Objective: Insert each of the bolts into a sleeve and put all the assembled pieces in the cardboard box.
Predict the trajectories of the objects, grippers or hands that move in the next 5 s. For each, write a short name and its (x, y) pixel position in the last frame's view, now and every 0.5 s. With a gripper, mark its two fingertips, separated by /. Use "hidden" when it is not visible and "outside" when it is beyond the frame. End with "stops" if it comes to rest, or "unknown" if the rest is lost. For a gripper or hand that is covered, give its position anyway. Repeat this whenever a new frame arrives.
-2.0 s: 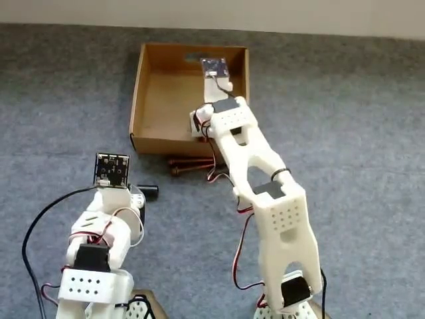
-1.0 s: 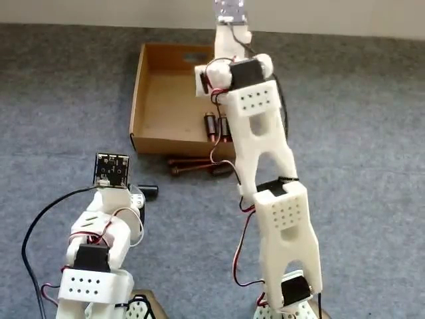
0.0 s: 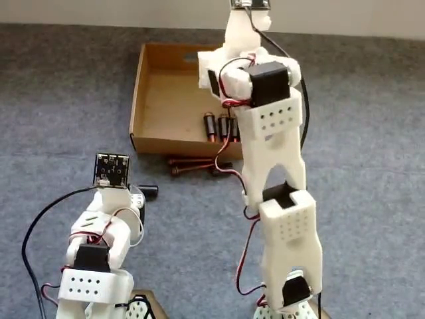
right gripper: (222, 109)/(242, 108) (217, 148)/(236, 144) (216, 181)/(230, 170) (215, 187)/(226, 174) (216, 178)/(225, 163) (218, 178)/(224, 161) (219, 174)/(223, 157) (219, 176)/(223, 159) (222, 178)/(224, 161) (224, 176)/(225, 163) (242, 180)/(250, 169)

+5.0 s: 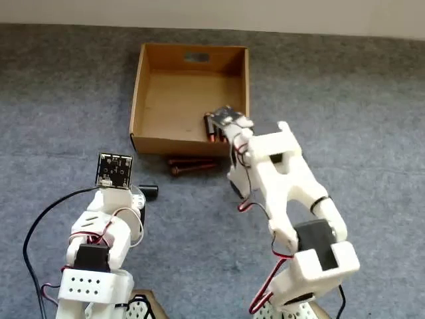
black sleeve: hidden hidden hidden hidden (269, 179) (266, 185) (263, 189) stops
left gripper: (120, 211)/(131, 212) (120, 211)/(131, 212) (120, 211)/(131, 212) (120, 211)/(131, 212) (109, 205)/(119, 206) (114, 189)/(125, 190) (146, 174)/(161, 177) (167, 164)/(185, 168) (169, 164)/(188, 167) (170, 168)/(188, 171) (172, 170)/(184, 173)
right gripper: (242, 180)/(250, 169) (263, 194)/(275, 189) (257, 196)/(270, 189) (264, 195)/(277, 190) (262, 186)/(277, 183) (258, 188)/(274, 186) (255, 193)/(271, 191) stops

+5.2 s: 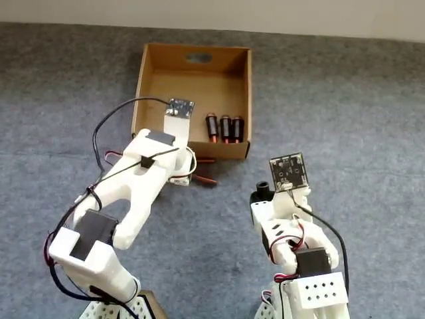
black sleeve: (263, 190) (263, 190) (263, 190) (263, 190) (263, 190) (263, 191) (262, 193) (263, 191) (264, 189) (260, 177) (253, 159)
copper bolt: (195, 177) (189, 185) (184, 190) (180, 194) (178, 201) (179, 209) (179, 210) (178, 206) (175, 198) (189, 170) (215, 128)
left gripper: (173, 170)/(182, 173) (170, 173)/(181, 175) (170, 178)/(184, 179) (171, 182)/(186, 183) (171, 190)/(190, 191) (171, 196)/(190, 198) (173, 195)/(187, 196) (174, 191)/(183, 191) (170, 183)/(179, 183) (182, 155)/(193, 155) (206, 113)/(219, 114)
right gripper: (255, 194)/(271, 192) (255, 194)/(271, 192) (255, 194)/(271, 192) (255, 194)/(271, 192) (255, 194)/(271, 192) (255, 195)/(271, 193) (254, 196)/(270, 194) (255, 194)/(271, 192) (256, 192)/(272, 190) (252, 179)/(268, 177) (245, 160)/(262, 156)

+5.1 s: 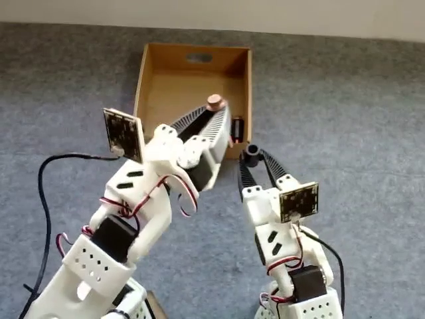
copper bolt: (220, 120) (243, 122) (246, 116) (250, 114) (259, 129) (254, 134) (243, 124) (243, 120) (250, 131) (246, 147) (247, 156)
left gripper: (211, 105)/(224, 106) (234, 106)/(248, 108) (236, 99)/(250, 101) (241, 96)/(255, 97) (251, 109)/(266, 111) (245, 115)/(259, 117) (232, 106)/(247, 107) (232, 101)/(246, 102) (242, 113)/(256, 115) (238, 131)/(252, 133) (235, 141)/(255, 145)

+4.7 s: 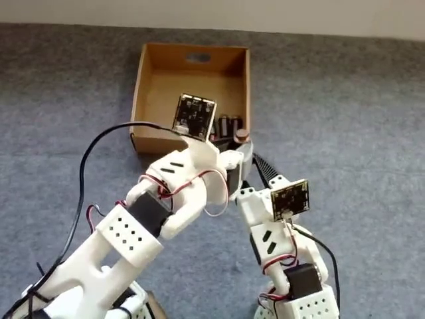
black sleeve: hidden hidden hidden (251, 161) (262, 143) (246, 109) (209, 100) (194, 106) (191, 114) (192, 115) (196, 119)
copper bolt: (244, 155) (249, 158) (252, 162) (252, 162) (262, 145) (246, 114) (210, 107) (195, 112) (192, 121) (194, 121) (196, 123)
left gripper: (236, 139)/(250, 142) (234, 143)/(258, 148) (239, 133)/(269, 142) (148, 179)/(170, 174) (120, 200)/(133, 195) (127, 209)/(136, 209) (130, 210)/(138, 212) stops
right gripper: (237, 159)/(253, 156) (242, 159)/(259, 156) (242, 159)/(259, 156) (242, 159)/(260, 156) (252, 141)/(272, 137) (237, 111)/(254, 110) (201, 104)/(217, 105) (186, 110)/(201, 110) (184, 118)/(199, 116) (185, 119)/(202, 119) (188, 112)/(206, 112)

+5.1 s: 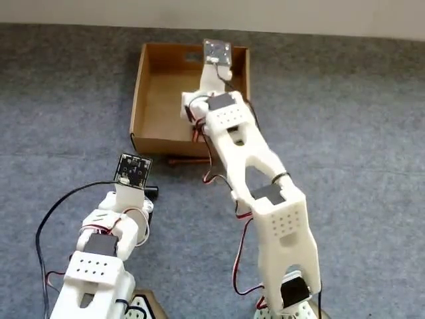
black sleeve: (147, 193) (147, 193) (147, 193) (147, 193) (147, 193) hidden hidden hidden hidden hidden (233, 183)
left gripper: (130, 211)/(139, 213) (130, 211)/(139, 213) (130, 211)/(139, 213) (126, 210)/(134, 211) (103, 204)/(112, 204) (78, 210)/(87, 209) (53, 224)/(62, 222) (28, 238)/(36, 235) (28, 238)/(36, 235) (28, 237)/(36, 235) (55, 223)/(63, 222)
right gripper: (189, 110)/(207, 110) (213, 94)/(234, 95) (211, 101)/(233, 100) (203, 115)/(224, 112) (211, 159)/(232, 154) (196, 183)/(215, 174) (167, 193)/(183, 180) (138, 203)/(150, 186) (142, 200)/(150, 187) (151, 188)/(159, 176) (212, 187)/(226, 181)

